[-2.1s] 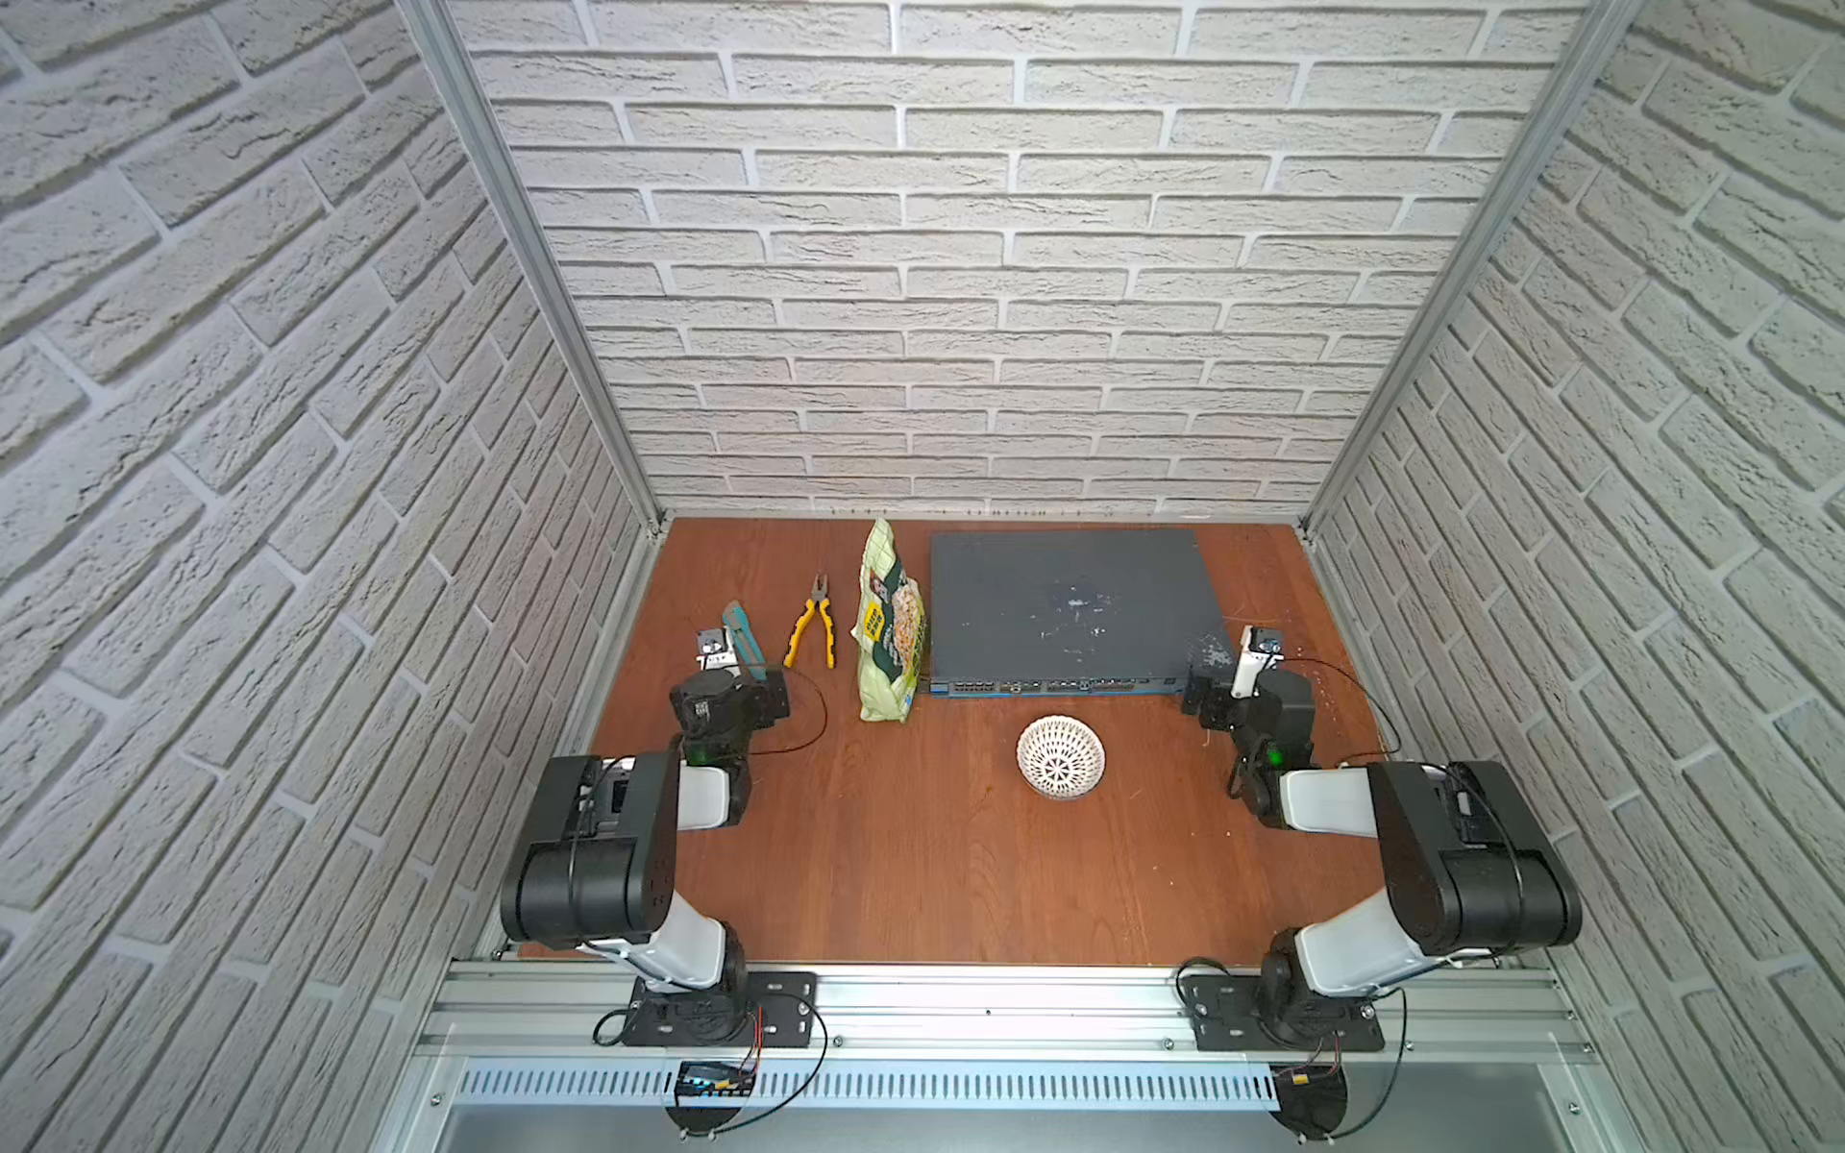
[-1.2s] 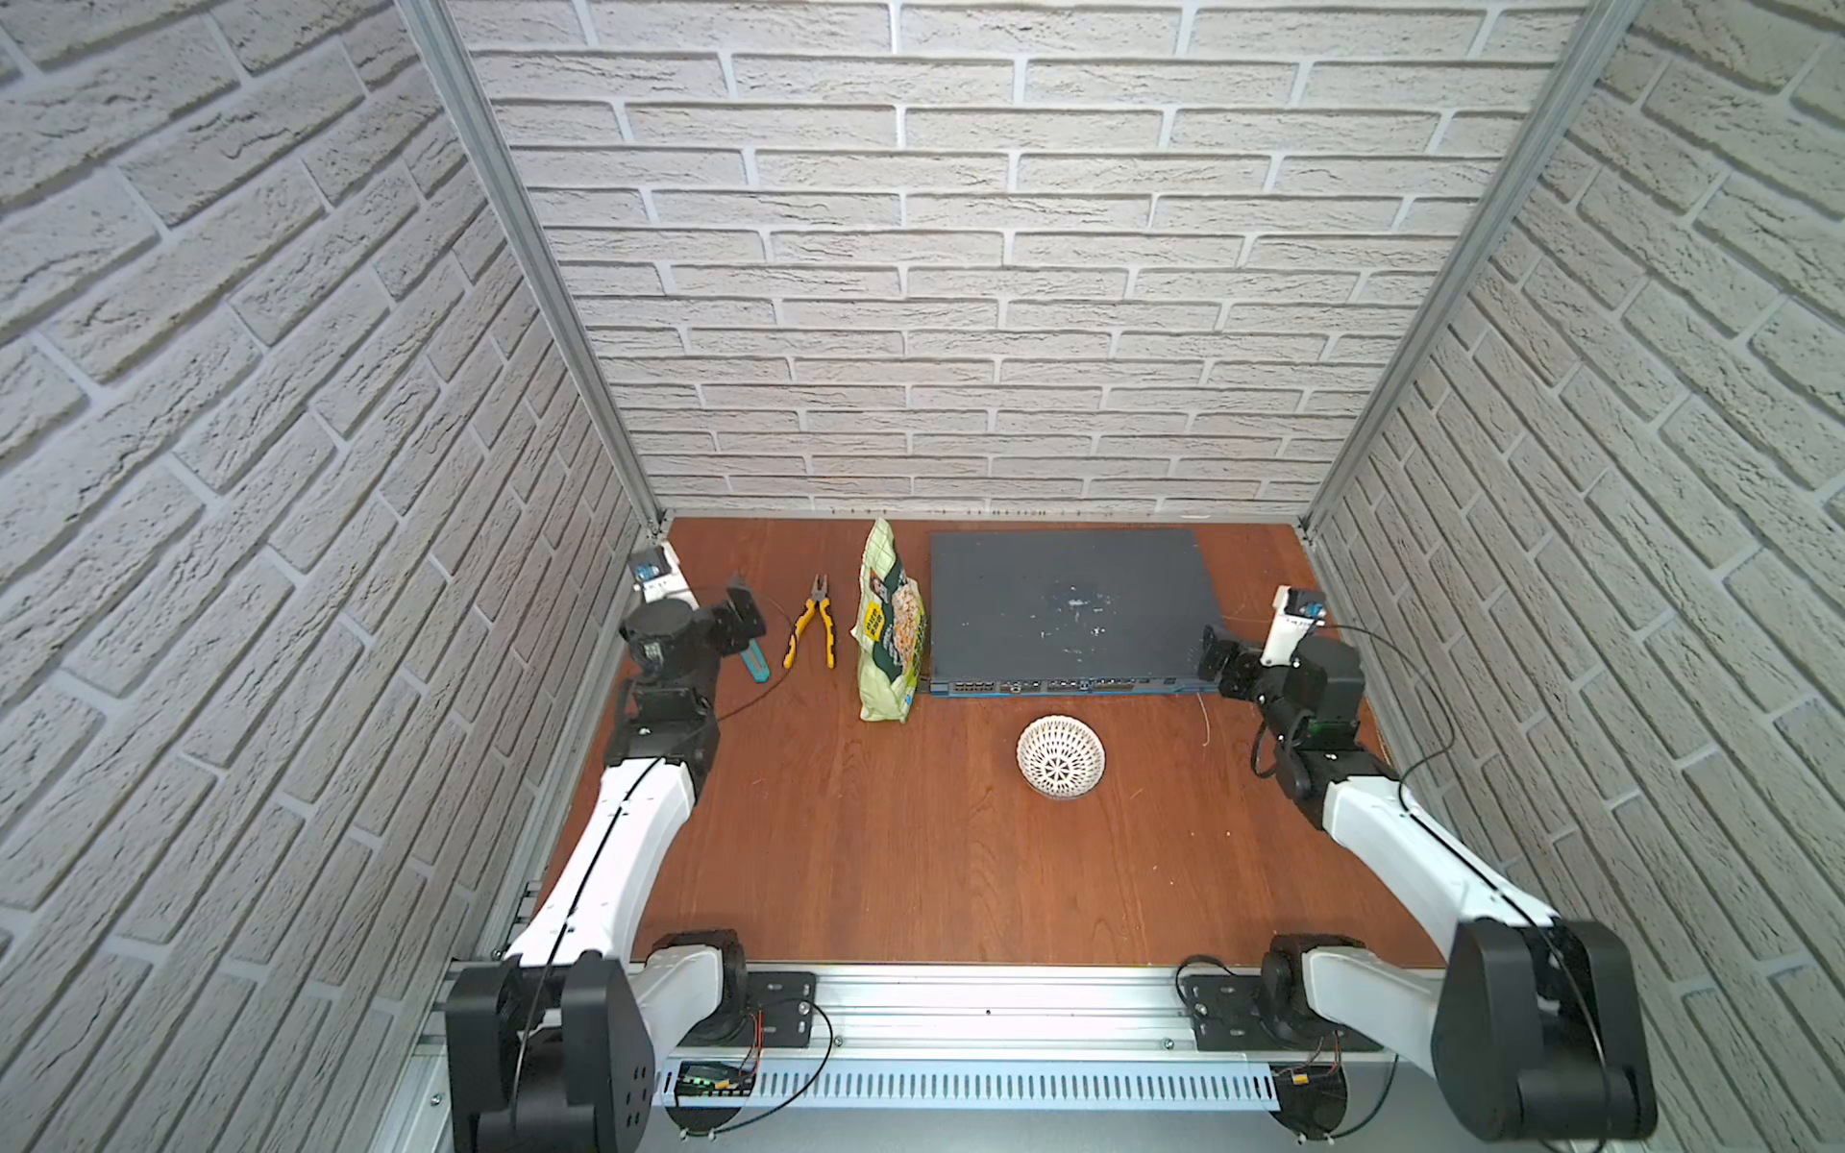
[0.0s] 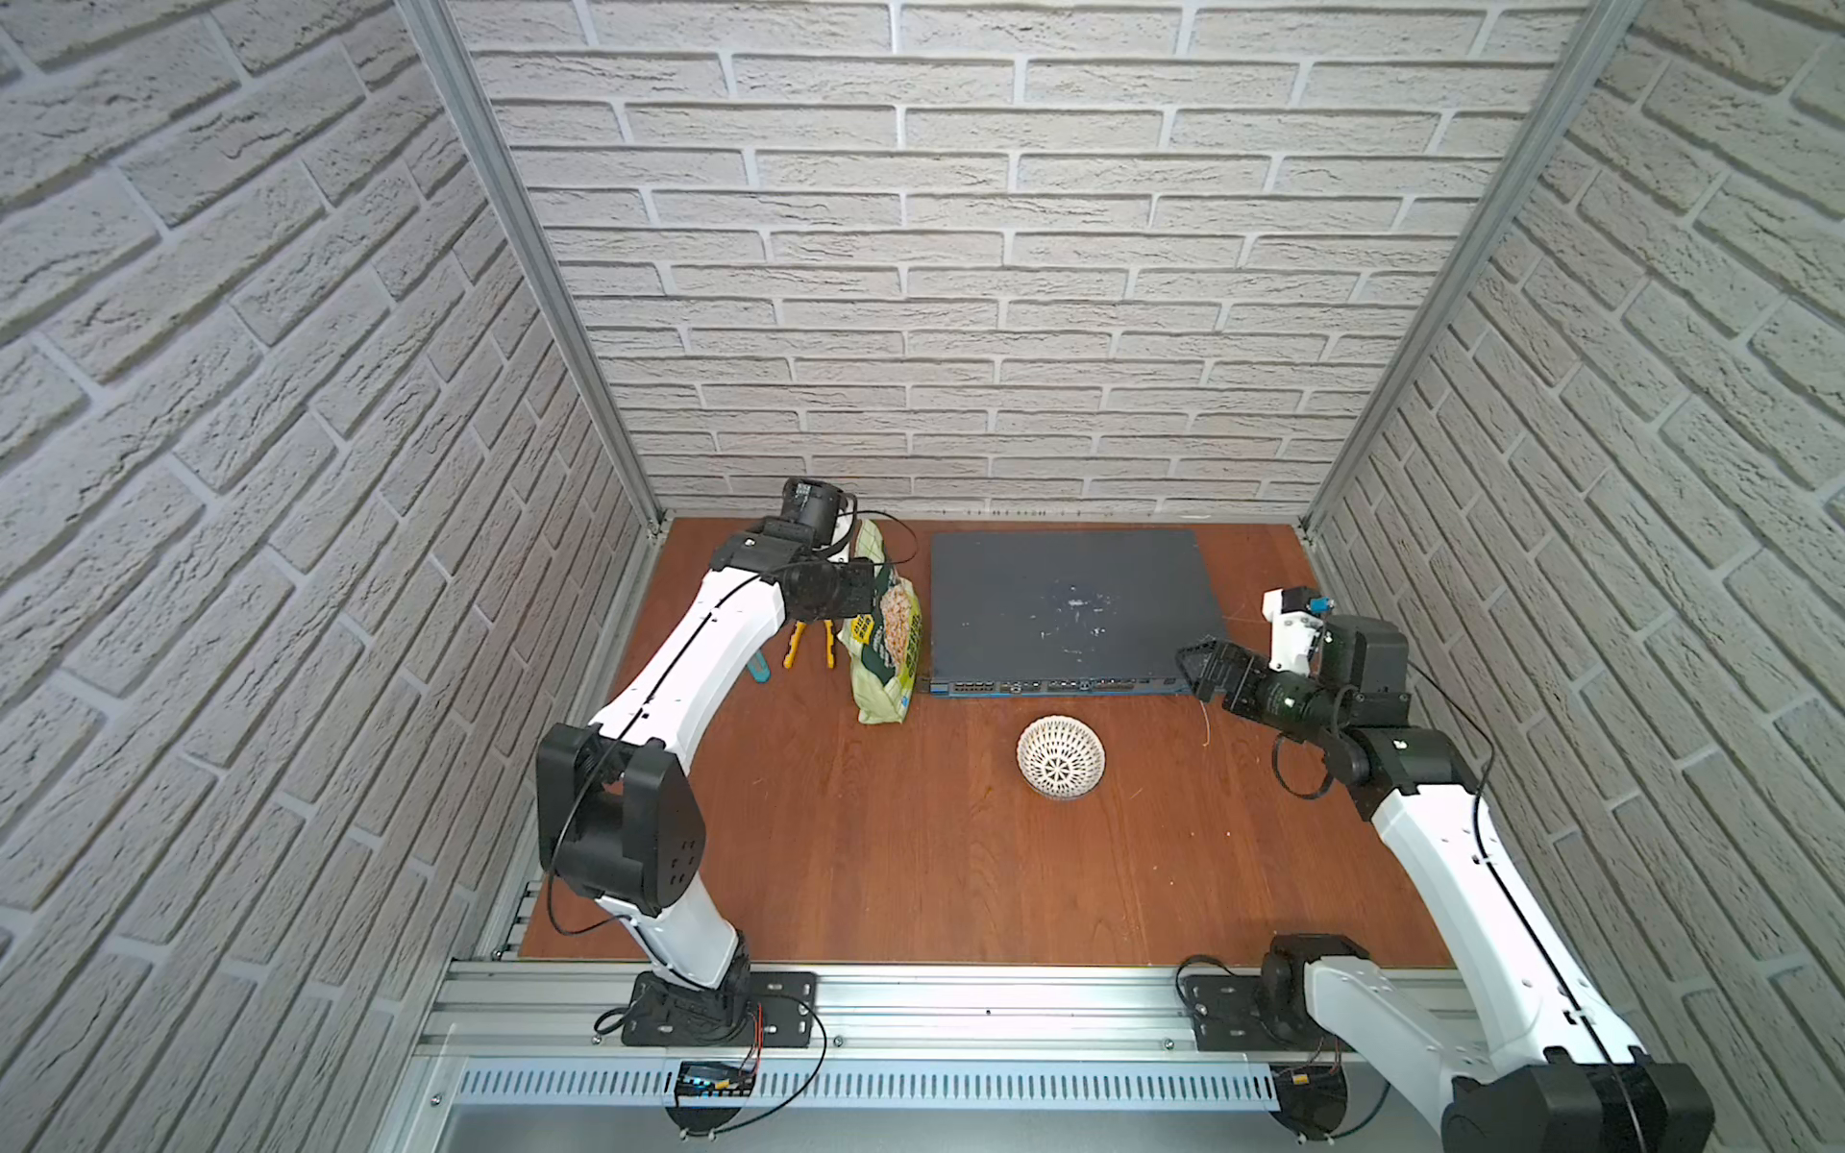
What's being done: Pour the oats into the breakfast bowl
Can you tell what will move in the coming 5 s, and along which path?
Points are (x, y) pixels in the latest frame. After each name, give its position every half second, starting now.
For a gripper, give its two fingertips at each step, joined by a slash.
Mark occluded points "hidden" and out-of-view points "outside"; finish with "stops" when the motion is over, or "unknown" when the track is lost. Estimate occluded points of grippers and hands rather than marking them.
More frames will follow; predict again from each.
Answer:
green and yellow oats bag: (882, 626) (819, 695) (905, 741) (925, 735) stops
robot's left gripper: (865, 596)/(867, 596) (837, 658)/(839, 658) (890, 706)/(892, 706) (940, 702)/(956, 701) (876, 694)/(893, 689) (875, 720)/(889, 715) stops
robot's right gripper: (1174, 654)/(1227, 673) (1174, 654)/(1226, 677) (1157, 655)/(1205, 681) (1108, 648)/(1151, 673) (1016, 667)/(1047, 684) (928, 675)/(961, 686) (910, 679)/(945, 689) stops

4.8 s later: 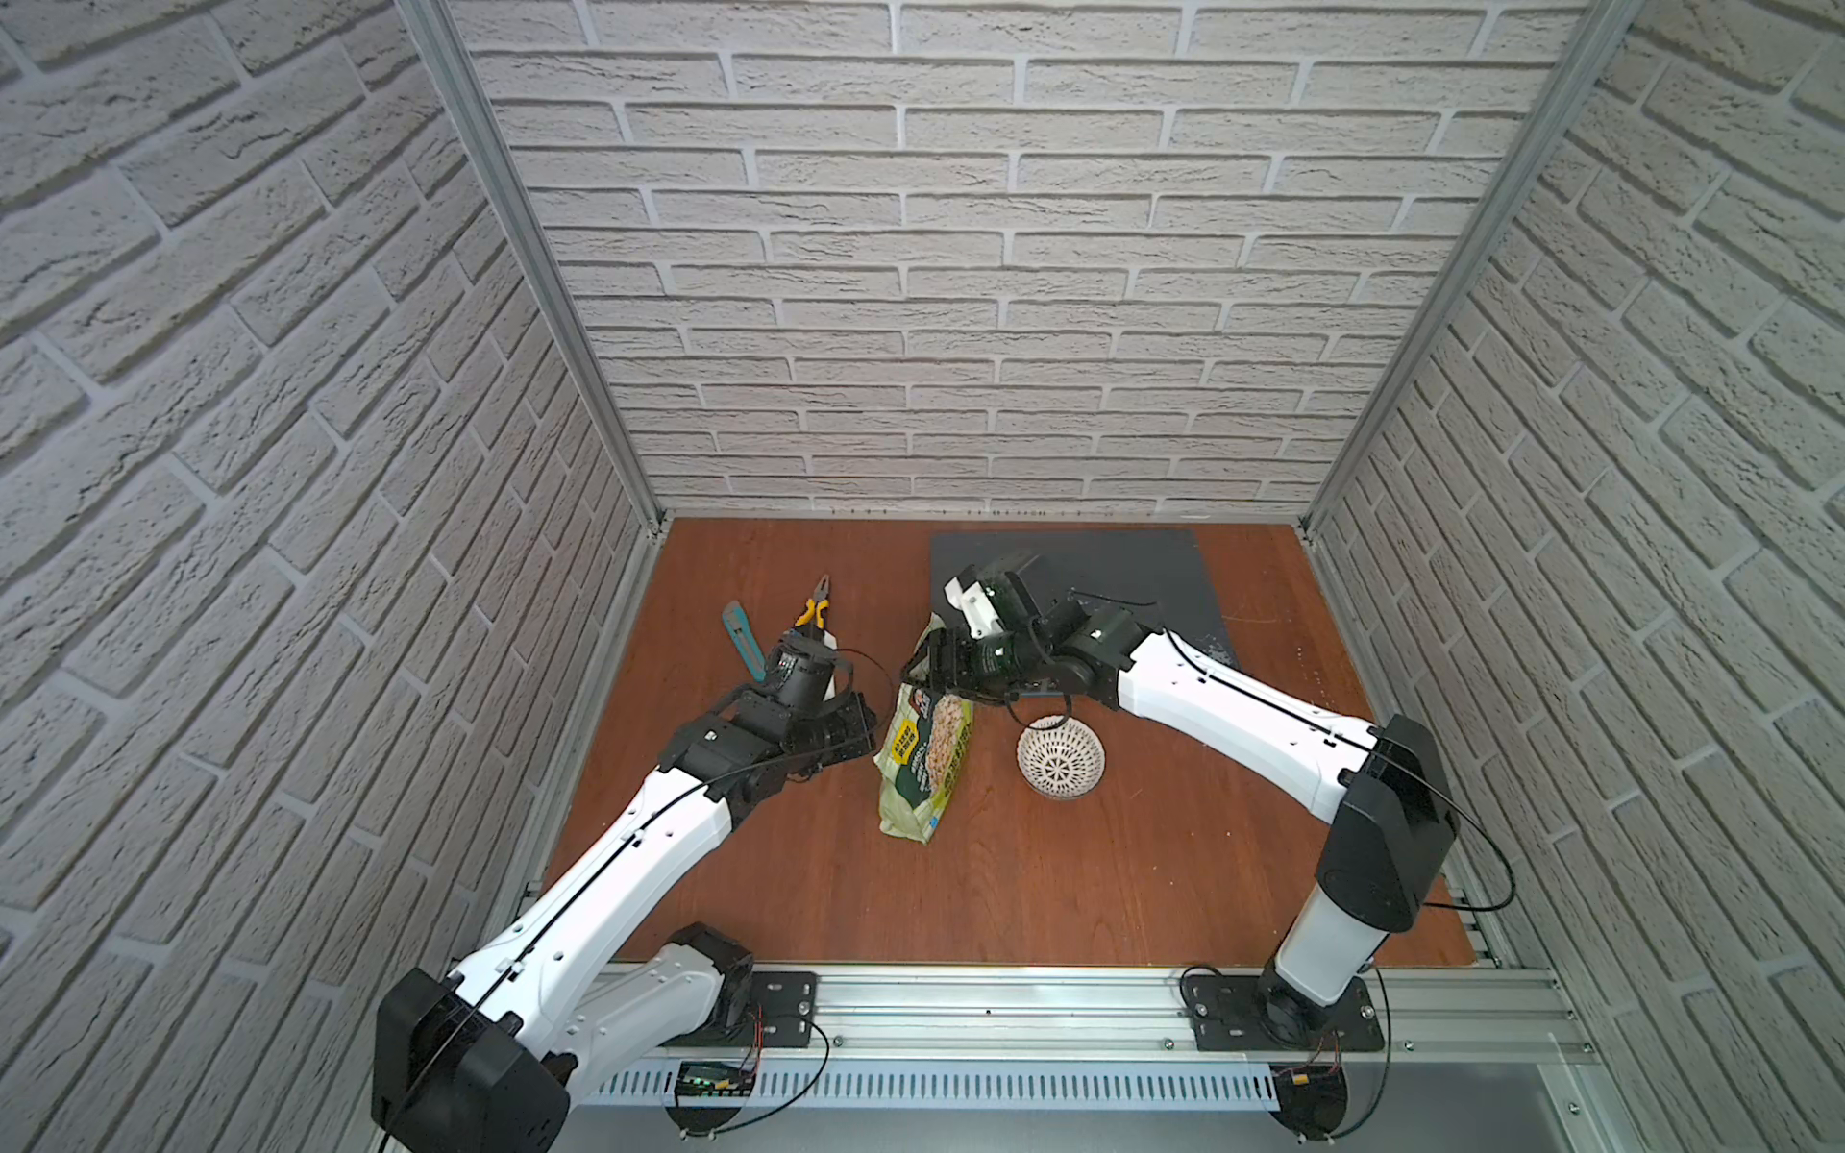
robot's left gripper: (871, 726)/(884, 721) (870, 726)/(884, 721) (875, 723)/(887, 719) (875, 723)/(888, 719) (877, 723)/(889, 719) (876, 723)/(889, 719) (888, 702)/(909, 694) (919, 688)/(934, 681) (927, 685)/(928, 684) (884, 682)/(885, 681) (896, 685)/(922, 676)
robot's right gripper: (903, 677)/(940, 685) (910, 684)/(948, 690) (902, 676)/(941, 684) (905, 676)/(942, 684) (909, 680)/(940, 685) (920, 683)/(927, 684) (929, 687)/(930, 687) (929, 687)/(929, 687) (933, 687)/(934, 687) (983, 688)/(984, 688) (966, 692)/(967, 692)

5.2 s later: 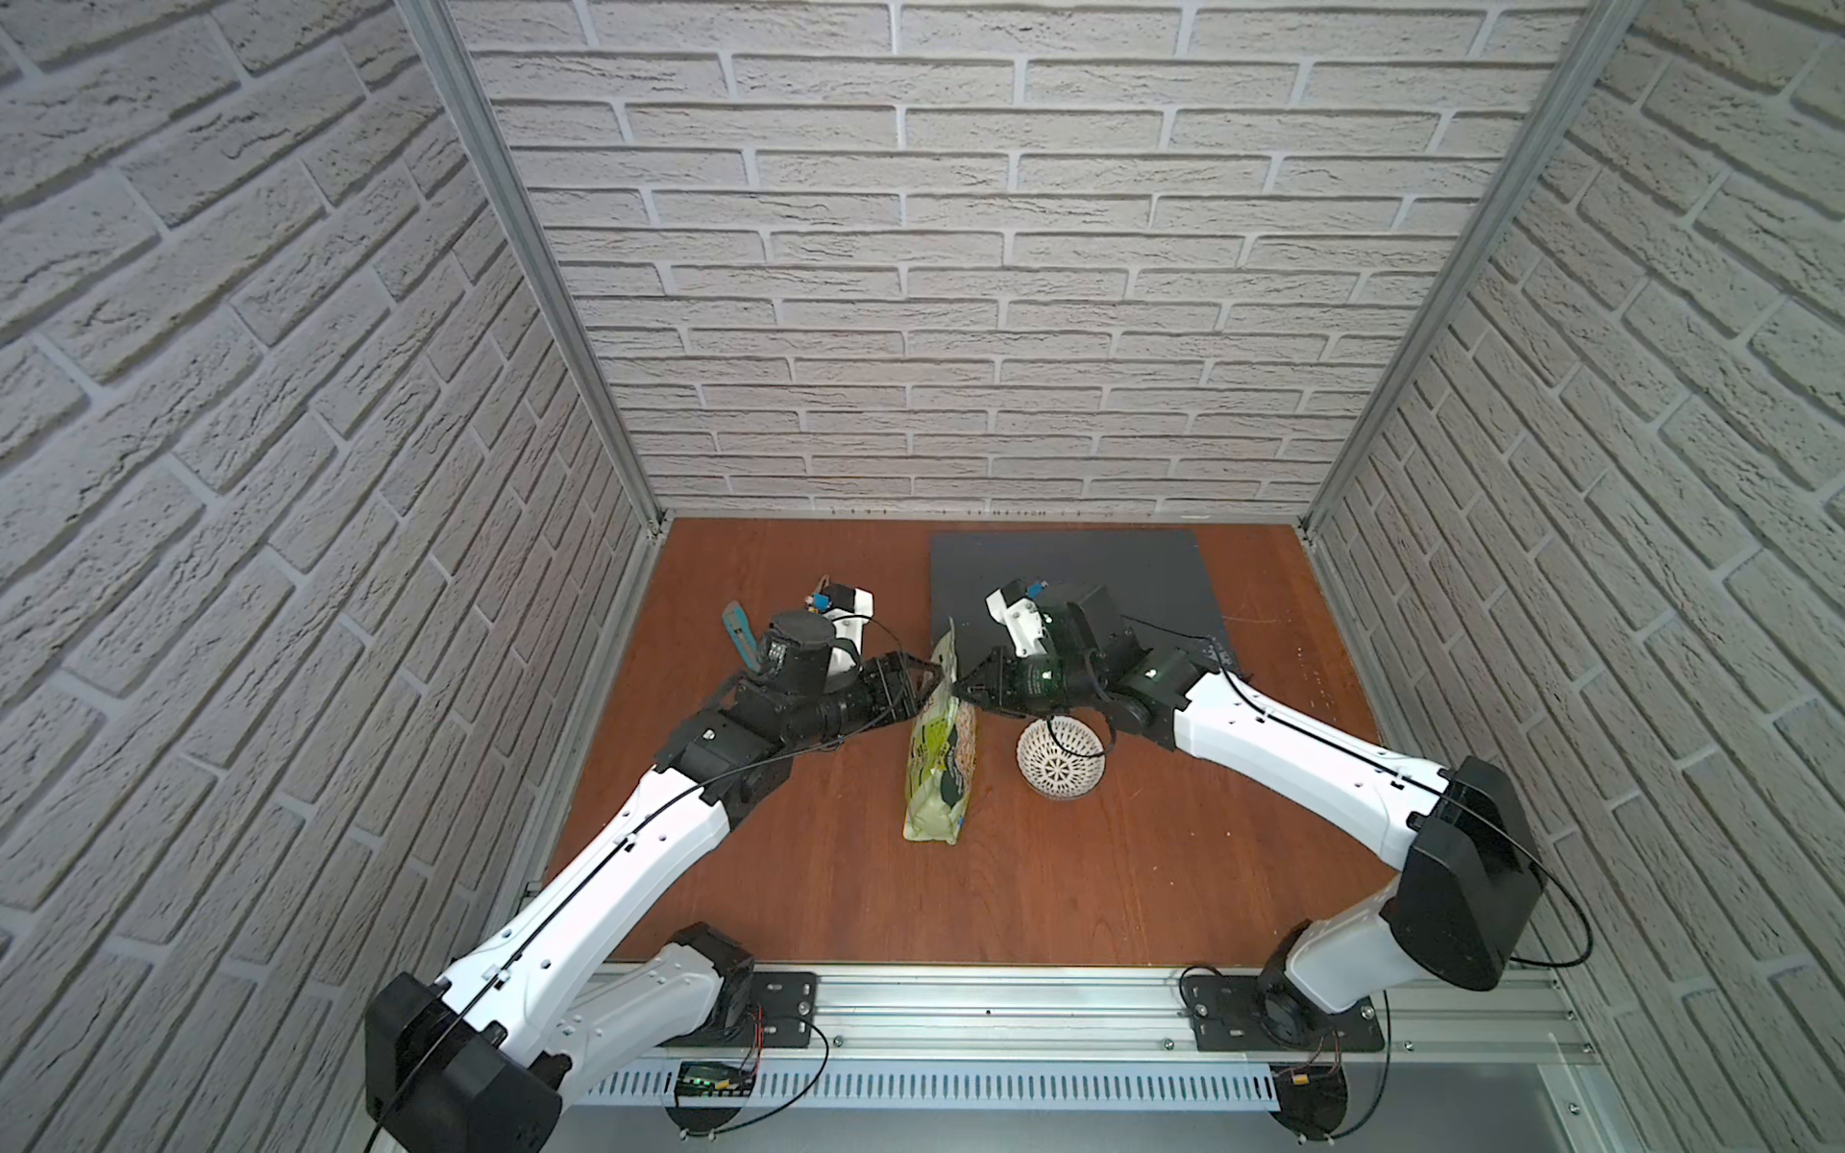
robot's left gripper: (918, 685)/(948, 674) (945, 690)/(965, 684) (940, 694)/(951, 691) (951, 692)/(952, 691) (899, 688)/(899, 688) (878, 720)/(879, 720) (845, 692)/(900, 682) (875, 659)/(916, 651) (897, 655)/(935, 650) (919, 655)/(920, 655) (884, 699)/(886, 699)
robot's right gripper: (954, 691)/(955, 692) (950, 691)/(951, 691) (951, 692)/(952, 693) (954, 694)/(955, 694) (979, 693)/(979, 693) (986, 661)/(987, 661) (958, 668)/(999, 659) (939, 718)/(979, 707) (978, 719)/(979, 719) (981, 715)/(983, 714) (973, 691)/(988, 684)

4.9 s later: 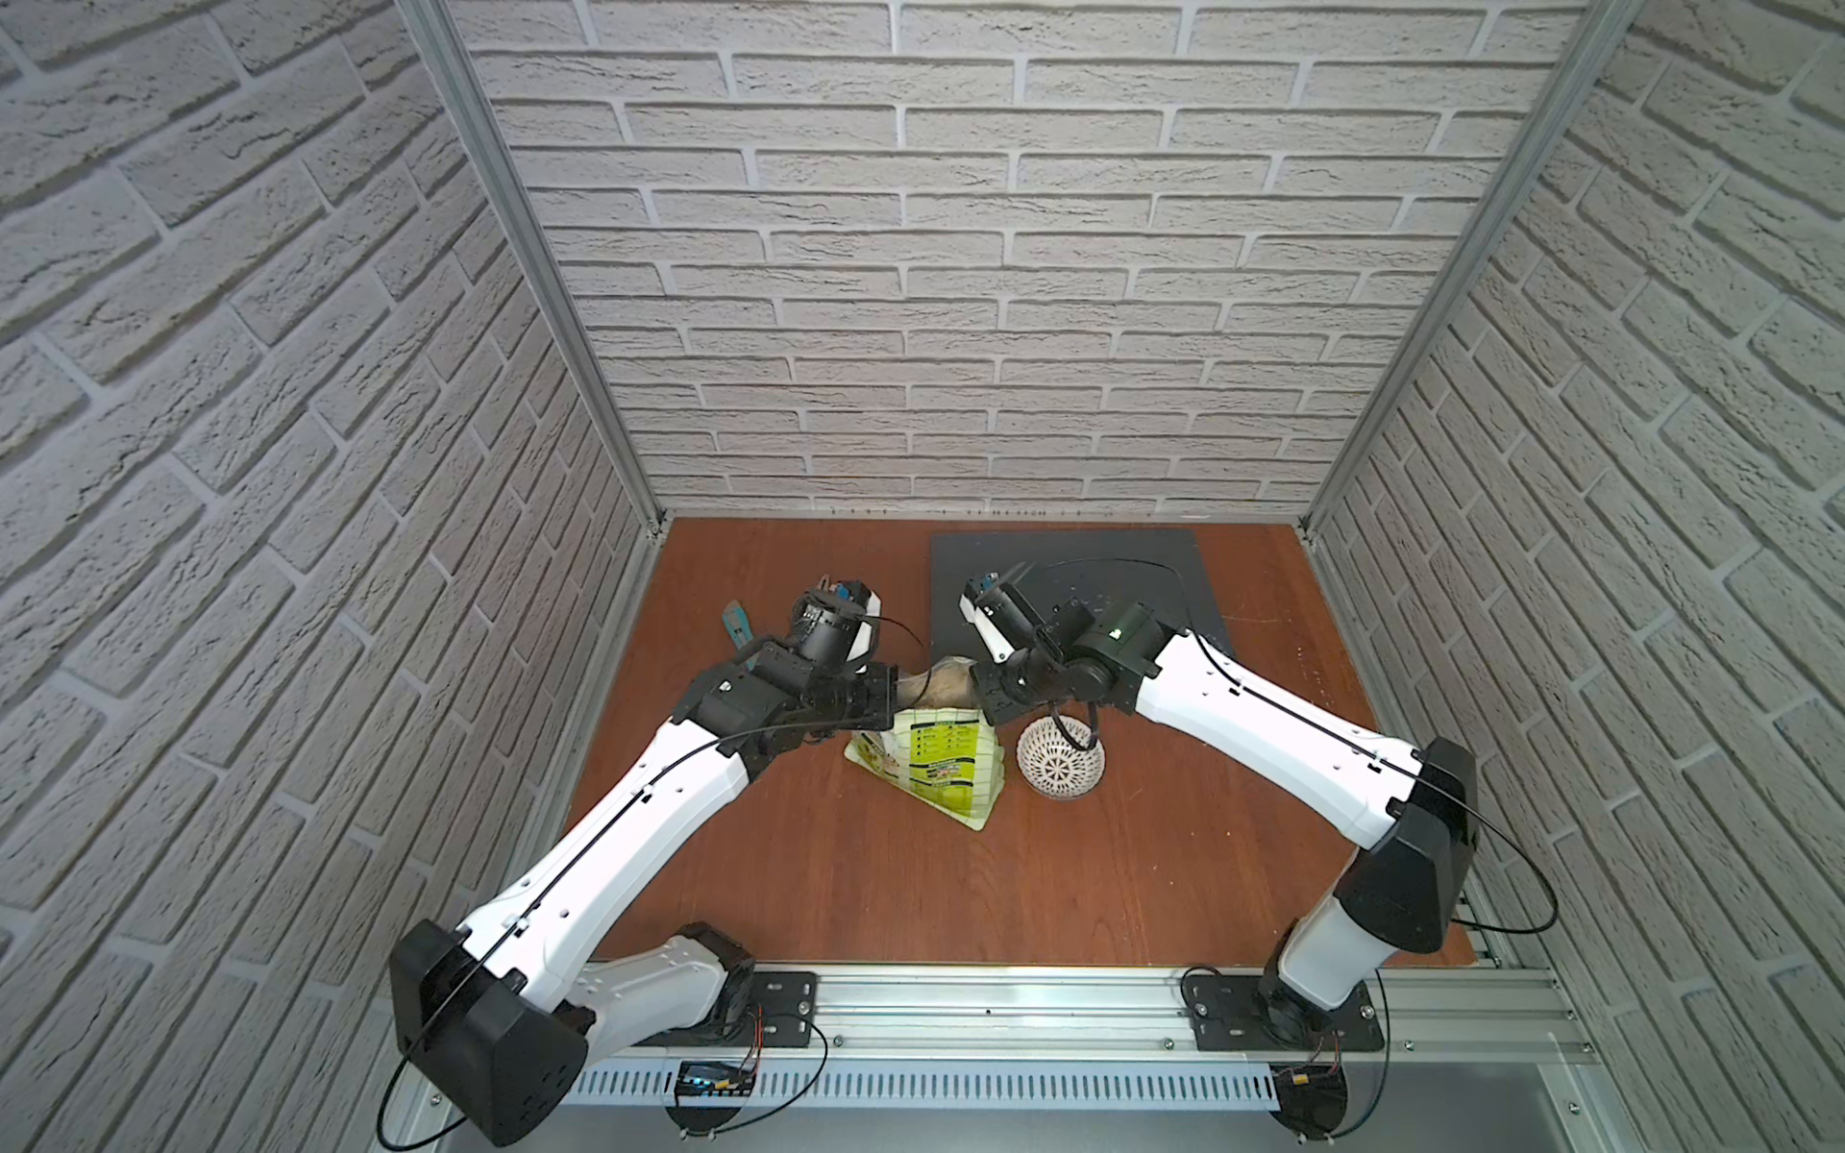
green and yellow oats bag: (934, 744) (908, 767) (906, 767) (893, 770) (879, 769) (881, 768) (891, 773) (918, 748) (1058, 646) (1128, 659) (1136, 663)
robot's left gripper: (896, 691)/(898, 690) (867, 712)/(869, 712) (864, 712)/(866, 712) (851, 714)/(853, 713) (844, 715)/(846, 715) (828, 728)/(829, 727) (816, 738)/(829, 735) (762, 709)/(807, 699) (815, 716)/(855, 702) (952, 752)/(989, 741) (1021, 744)/(1049, 739)
robot's right gripper: (986, 689)/(987, 688) (987, 764)/(1037, 720) (937, 834)/(977, 774) (920, 843)/(959, 786) (902, 821)/(924, 790) (908, 804)/(916, 793) (926, 809)/(933, 797) (965, 794)/(971, 781) (1105, 696)/(1116, 685) (1190, 725)/(1204, 717) (1198, 731)/(1211, 724)

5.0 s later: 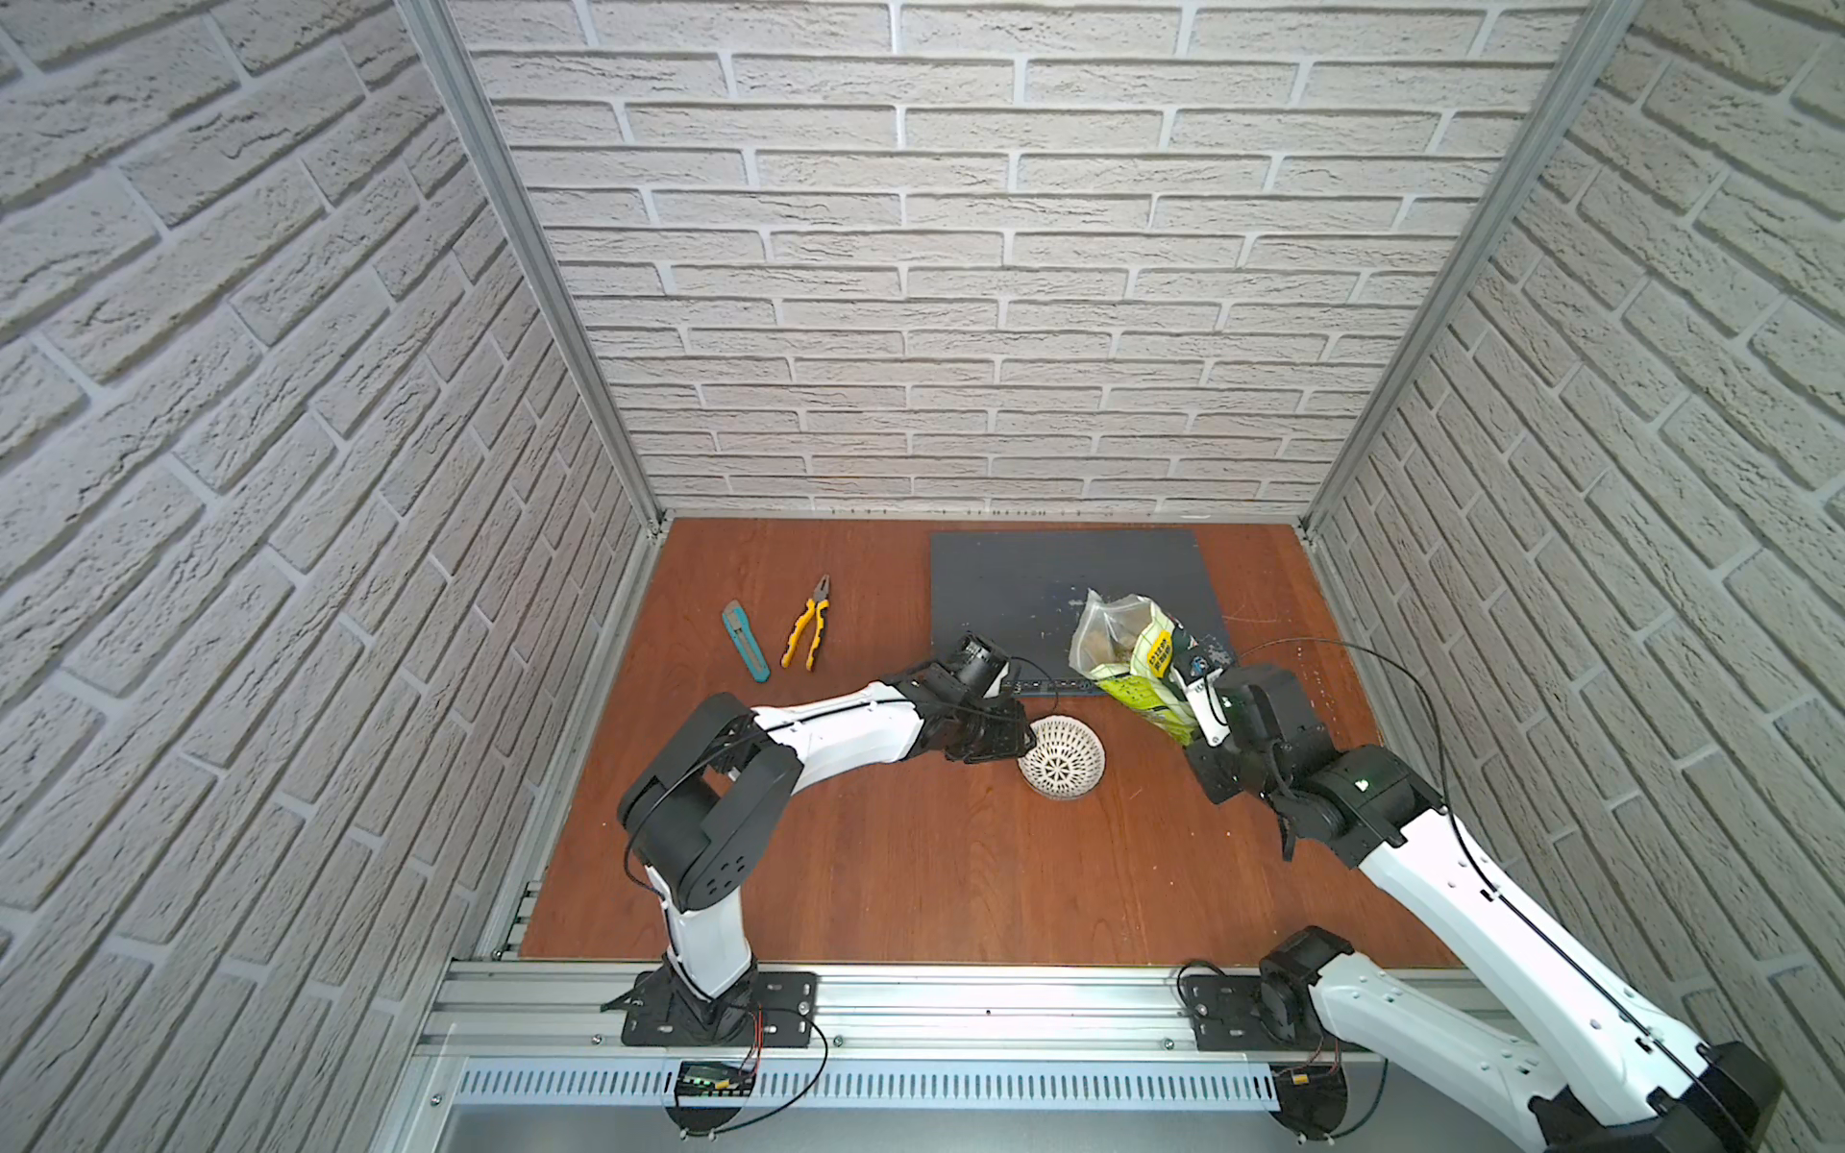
green and yellow oats bag: (1136, 663) (1136, 663) (1124, 666) (1064, 698) stops
white patterned bowl: (1061, 755) (1055, 752) (1015, 764) (972, 775) stops
robot's left gripper: (1024, 744)/(1049, 740) (1032, 749)/(1035, 748) (987, 762)/(990, 762) (937, 775)/(948, 773) (908, 755)/(944, 748) (816, 731)/(869, 704) stops
robot's right gripper: (1198, 731)/(1212, 724) (1202, 730)/(1216, 722) (1190, 732)/(1203, 724) (1138, 736)/(1147, 725) (1124, 737)/(1131, 724) (1118, 725)/(1121, 712) (1109, 714)/(1110, 701) (1105, 708)/(1106, 695) stops

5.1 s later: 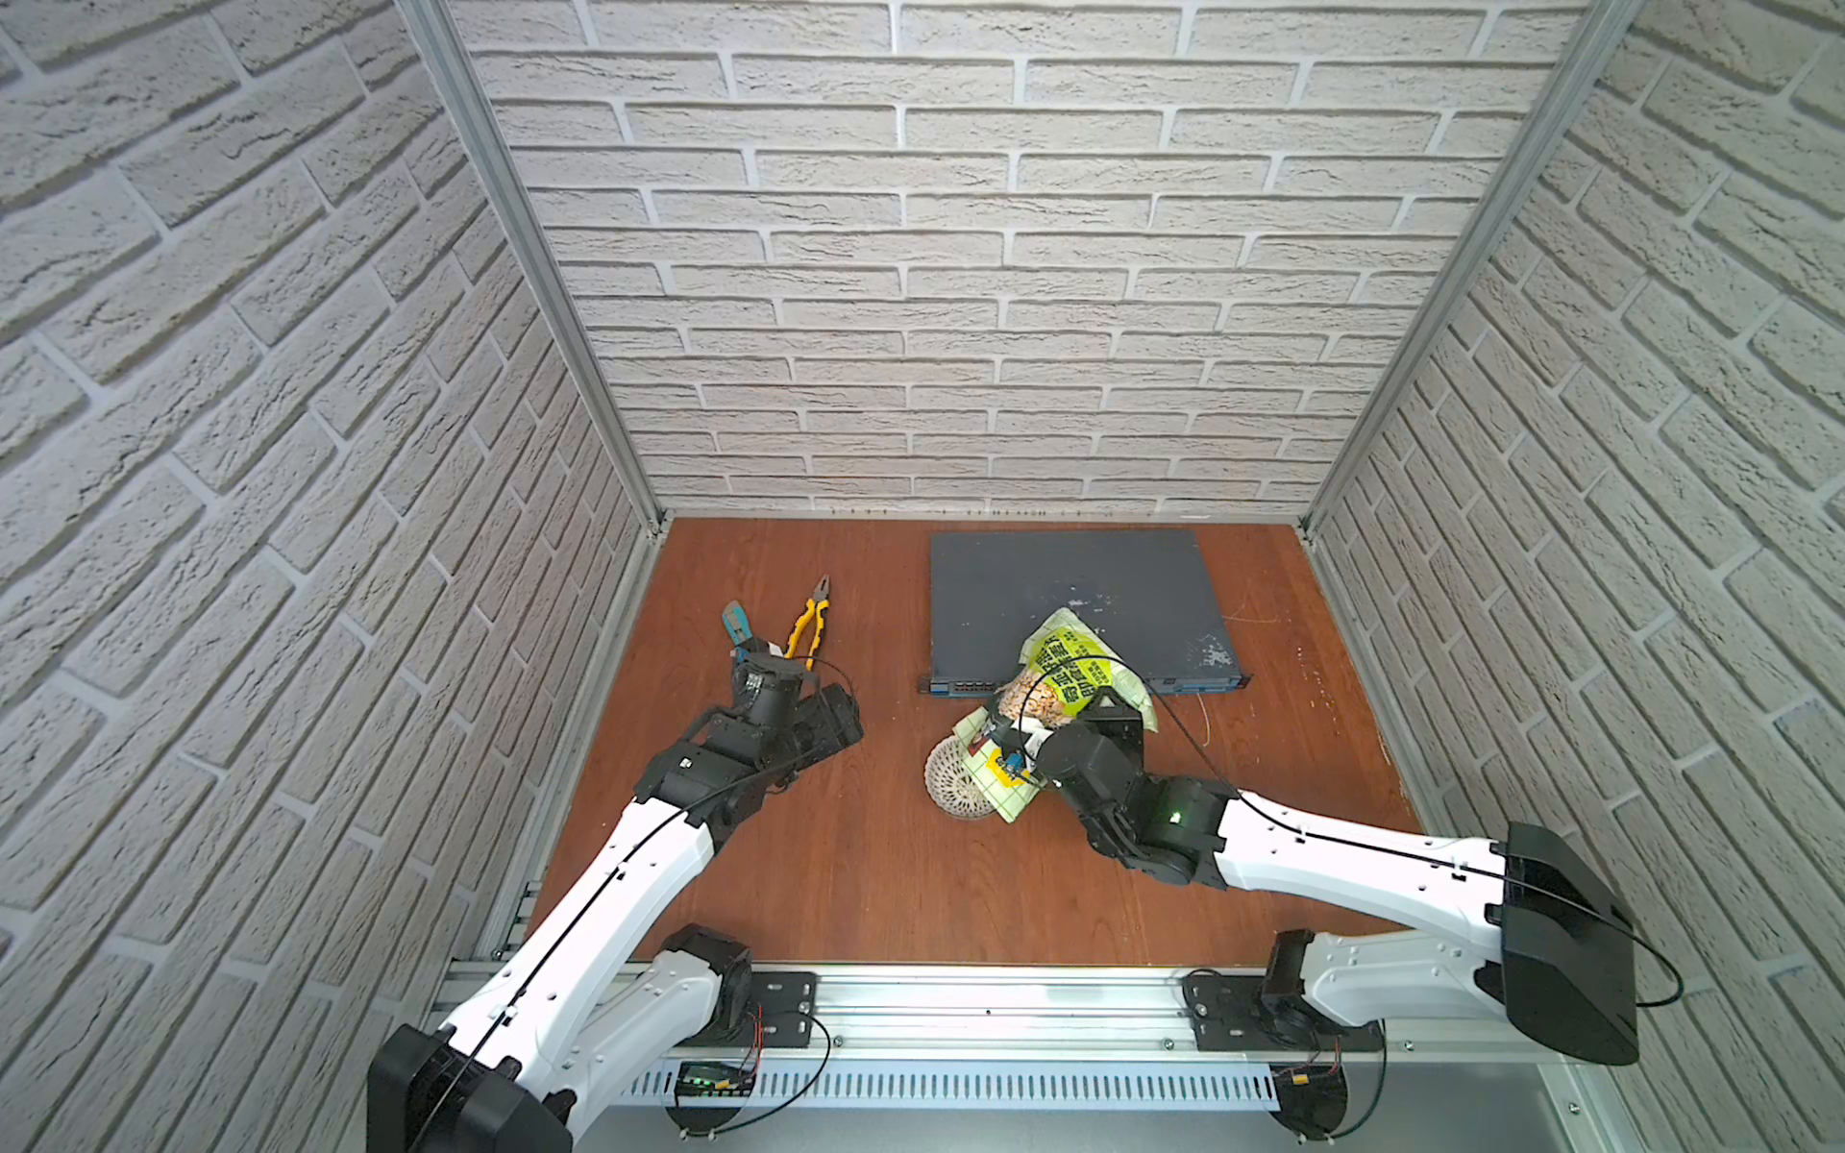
robot's left gripper: (805, 739)/(861, 707) (806, 740)/(862, 707) (806, 741)/(862, 708) (806, 741)/(863, 708) (806, 741)/(863, 708) (806, 741)/(863, 708) (806, 741)/(863, 708) (806, 742)/(863, 708) (805, 739)/(863, 705) (807, 732)/(865, 699) (821, 692)/(881, 669)
robot's right gripper: (1103, 700)/(1103, 688) (1104, 694)/(1103, 682) (1103, 691)/(1102, 679) (1099, 689)/(1097, 677) (1096, 685)/(1095, 673) (1090, 686)/(1089, 674) (1106, 697)/(1108, 684) (1128, 706)/(1134, 693) (1142, 735)/(1153, 725) (1108, 777)/(1118, 771) (1084, 763)/(1119, 739)

